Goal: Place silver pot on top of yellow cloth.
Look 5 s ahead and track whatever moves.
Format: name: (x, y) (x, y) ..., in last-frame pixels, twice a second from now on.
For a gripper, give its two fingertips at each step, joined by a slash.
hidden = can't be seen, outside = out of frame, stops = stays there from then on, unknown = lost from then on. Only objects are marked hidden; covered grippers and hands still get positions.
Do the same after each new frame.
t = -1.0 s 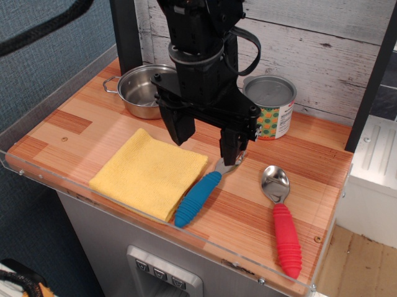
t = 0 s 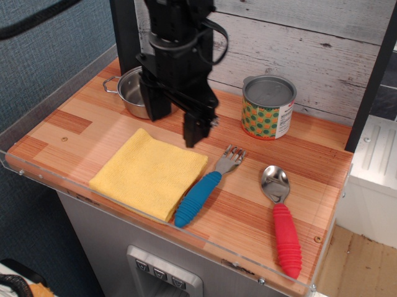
silver pot: (152, 92) (152, 92) (152, 92) (152, 92) (152, 92) (151, 89) (137, 82) (130, 91) (134, 120) (140, 144) (148, 151)
black robot gripper: (159, 118)/(193, 144) (159, 97)/(184, 124) (161, 87)/(179, 113) (167, 100)/(181, 121) (170, 111)/(177, 122) (163, 109)/(169, 117) (153, 98)/(157, 105) (152, 108)/(157, 116) (160, 141)/(166, 149) (161, 170)/(166, 178) (163, 179)/(167, 187)

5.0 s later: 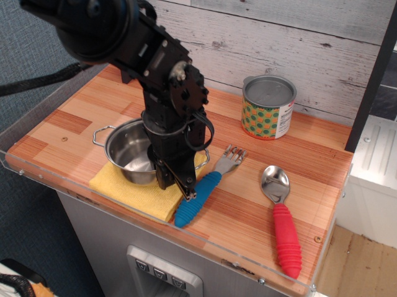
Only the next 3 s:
silver pot: (148, 151) (149, 158) (146, 163) stops
black robot gripper: (163, 179)/(167, 187) (156, 179)/(167, 193) (143, 174)/(163, 199) (145, 134)/(171, 159) (148, 94)/(179, 119) (140, 76)/(177, 93) (115, 61)/(156, 72)

